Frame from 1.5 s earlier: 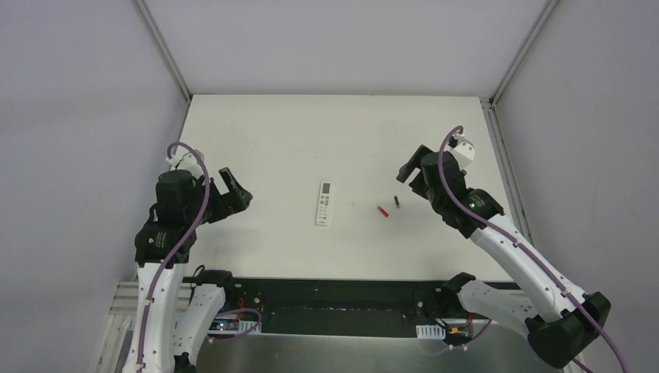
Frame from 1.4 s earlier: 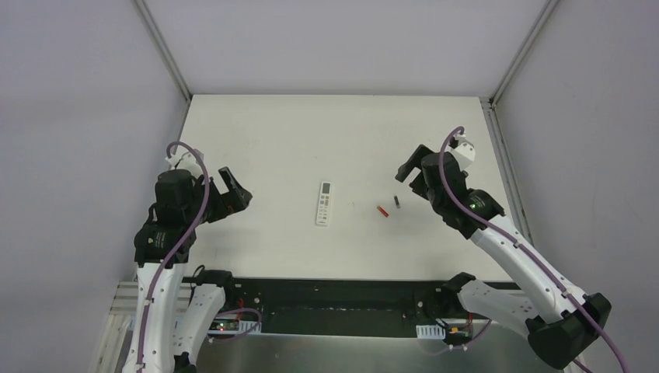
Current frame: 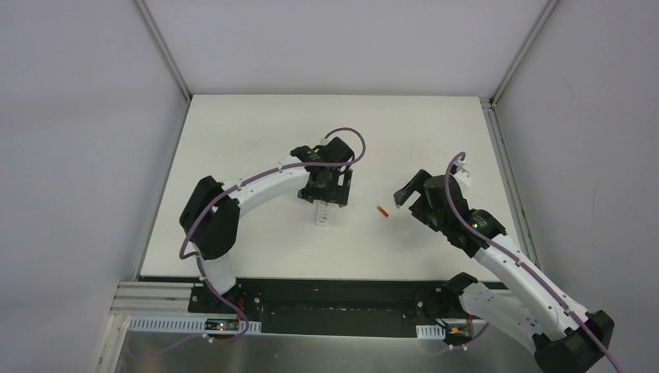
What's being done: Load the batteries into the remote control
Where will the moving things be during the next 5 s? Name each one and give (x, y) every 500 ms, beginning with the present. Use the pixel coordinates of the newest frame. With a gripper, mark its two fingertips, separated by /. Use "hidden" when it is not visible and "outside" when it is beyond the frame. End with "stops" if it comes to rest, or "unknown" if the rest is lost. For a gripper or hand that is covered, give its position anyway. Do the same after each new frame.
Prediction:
white remote control: (324, 204) (326, 203) (327, 202) (330, 194) (349, 166) (353, 158) (354, 153) (347, 154) (340, 161) (334, 166) (329, 166)
robot's left gripper: (313, 199)/(340, 204) (317, 205)/(336, 209) (322, 207)/(331, 208) (330, 198)/(340, 198) (348, 172)/(356, 171) (354, 167)/(360, 163) (355, 162)/(360, 159) (340, 155)/(353, 143) (331, 159)/(344, 150) (331, 158)/(336, 155) (323, 157)/(327, 155)
robot's right gripper: (397, 194)/(420, 211) (399, 198)/(422, 215) (399, 198)/(422, 215) (372, 198)/(393, 211) (341, 182)/(351, 192) (338, 177)/(341, 183) (339, 175)/(340, 179) (334, 180)/(342, 180) (336, 186)/(346, 183) (329, 190)/(340, 185) (322, 194)/(348, 186)

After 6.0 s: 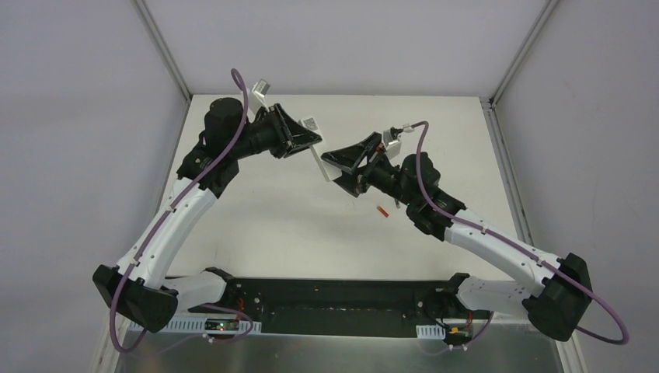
white remote control: (320, 149) (322, 140) (320, 135) (323, 136) (326, 138) (326, 137) (326, 137) (327, 139) (322, 144) (314, 151) (305, 158)
white battery cover: (329, 168) (333, 158) (332, 153) (335, 153) (339, 153) (338, 152) (339, 154) (342, 159) (342, 172) (339, 190) (337, 209)
robot's left gripper: (318, 139)/(320, 137) (318, 130)/(319, 127) (316, 126)/(318, 123) (321, 131)/(323, 127) (321, 129)/(323, 126) (319, 128)/(321, 125) (320, 127)/(322, 124) (320, 129)/(323, 126) (319, 130)/(322, 128) (312, 139)/(316, 137) (297, 150)/(301, 149)
robot's right gripper: (322, 155)/(327, 173) (326, 151)/(324, 165) (324, 141)/(322, 150) (333, 151)/(332, 154) (333, 147)/(332, 160) (335, 149)/(334, 164) (337, 149)/(339, 166) (340, 152)/(341, 161) (341, 156)/(342, 162) (342, 159)/(342, 159) (338, 192)/(338, 192)

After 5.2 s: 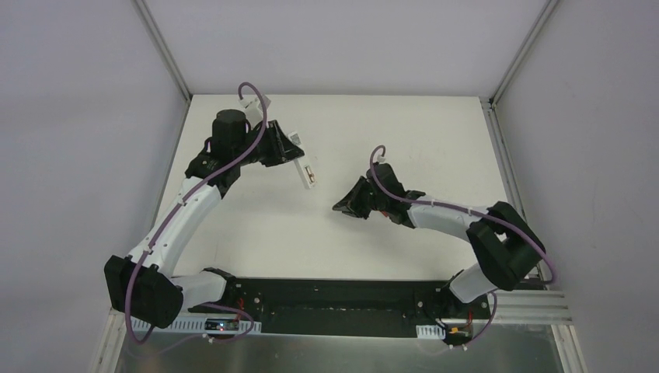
white remote control: (303, 161) (308, 168) (311, 167) (316, 167) (319, 165) (319, 163) (314, 162) (310, 161) stops
robot's left gripper: (300, 152)/(304, 152) (307, 159)/(310, 159) (312, 158)/(315, 158) (320, 159)/(322, 160) (323, 161)/(326, 160) (322, 157)/(324, 157) (319, 157)/(321, 157) (311, 154)/(313, 155) stops
robot's right gripper: (334, 207)/(335, 207) (330, 210)/(347, 221) (318, 192)/(331, 194) (303, 199)/(304, 198) (304, 196)/(304, 196) (311, 186)/(318, 187) (355, 176)/(368, 182) (368, 199)/(387, 202) (377, 207)/(393, 208) (383, 208)/(386, 208) (377, 207)/(387, 209)

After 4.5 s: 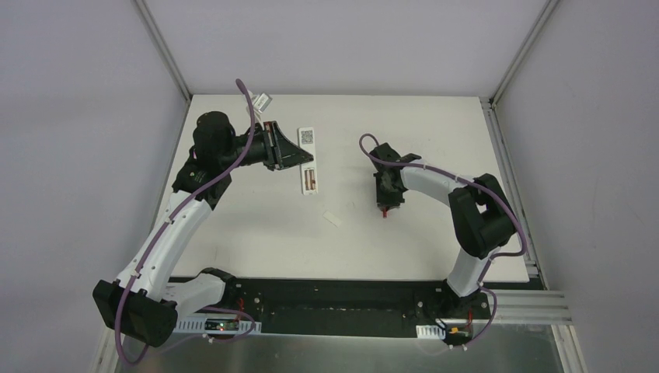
red battery: (384, 211) (382, 211) (381, 211) (381, 211) (381, 211) (380, 211) (375, 205) (353, 184) (339, 178) (324, 176) (325, 182)
robot's left gripper: (310, 154)/(312, 155) (309, 154)/(311, 154) (308, 154)/(310, 155) (306, 156)/(308, 156) (305, 155)/(307, 155) (303, 155)/(305, 155) (301, 158)/(304, 158) (305, 154)/(307, 154) (308, 142)/(311, 141) (316, 157)/(318, 155) (316, 163)/(319, 161)
robot's right gripper: (383, 208)/(386, 208) (377, 207)/(386, 209) (386, 196)/(399, 200) (388, 203)/(394, 204) (381, 208)/(392, 210) (379, 210)/(386, 211) (379, 211)/(380, 211) (352, 181)/(353, 181) (336, 175)/(336, 175) (326, 177)/(326, 177) (324, 182)/(325, 182)

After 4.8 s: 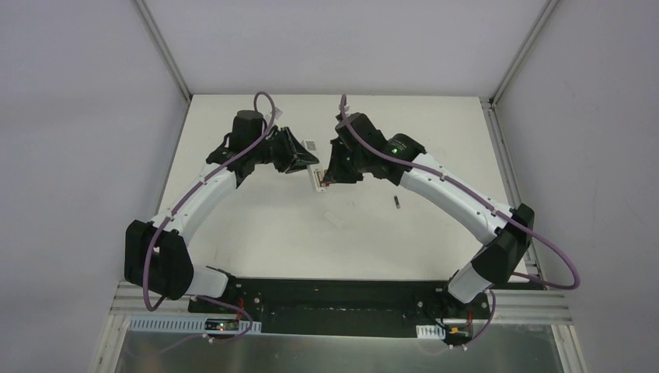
white remote control: (315, 166) (316, 169) (316, 169) (317, 169) (317, 169) (318, 168) (318, 167) (319, 166) (321, 161) (322, 150) (321, 136)
red battery: (326, 179) (323, 184) (324, 185) (324, 186) (324, 186) (325, 186) (325, 185) (326, 182) (329, 177) (332, 163) (333, 146)
robot's left gripper: (316, 162)/(318, 160) (318, 165)/(320, 163) (318, 166)/(321, 164) (319, 165)/(321, 163) (318, 165)/(321, 163) (319, 165)/(321, 163) (319, 163)/(322, 161) (320, 162)/(322, 160) (322, 160)/(324, 157) (323, 145)/(325, 142) (321, 130)/(322, 126)
robot's right gripper: (327, 180)/(328, 180) (322, 186)/(324, 186) (320, 186)/(323, 186) (323, 189)/(324, 189) (323, 187)/(325, 187) (322, 184)/(329, 185) (322, 182)/(330, 183) (323, 179)/(330, 180) (323, 161)/(344, 172) (328, 147)/(343, 164) (333, 140)/(341, 154)

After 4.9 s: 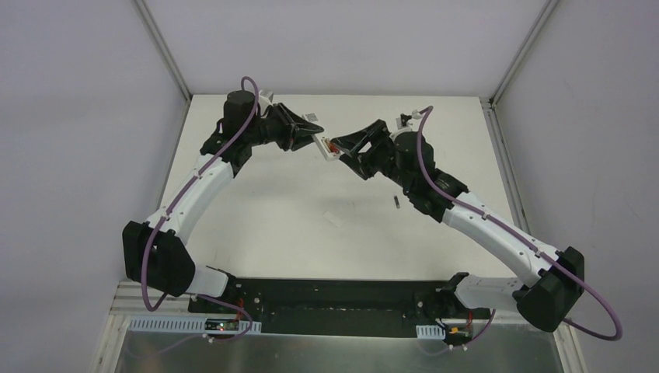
white remote control: (321, 137) (321, 129) (321, 126) (321, 125) (321, 124) (320, 123) (320, 125) (321, 129) (322, 132) (323, 133) (314, 135)
red battery: (334, 147) (332, 136) (332, 130) (332, 129) (332, 128) (331, 127) (331, 132) (331, 141) (331, 147) (331, 149) (322, 149)
robot's left gripper: (321, 133)/(322, 129) (320, 123)/(321, 119) (320, 121)/(320, 116) (320, 121)/(320, 116) (321, 121)/(320, 116) (320, 119)/(320, 115) (319, 119)/(319, 114) (322, 125)/(323, 121) (324, 126)/(326, 124) (324, 128)/(325, 126) (320, 125)/(321, 123)
robot's right gripper: (333, 140)/(341, 155) (337, 131)/(343, 148) (336, 128)/(339, 137) (334, 126)/(336, 135) (335, 122)/(337, 133) (333, 125)/(334, 132) (331, 127)/(332, 132) (330, 124)/(336, 143) (326, 143)/(335, 150) (326, 147)/(332, 150) (329, 142)/(344, 150)

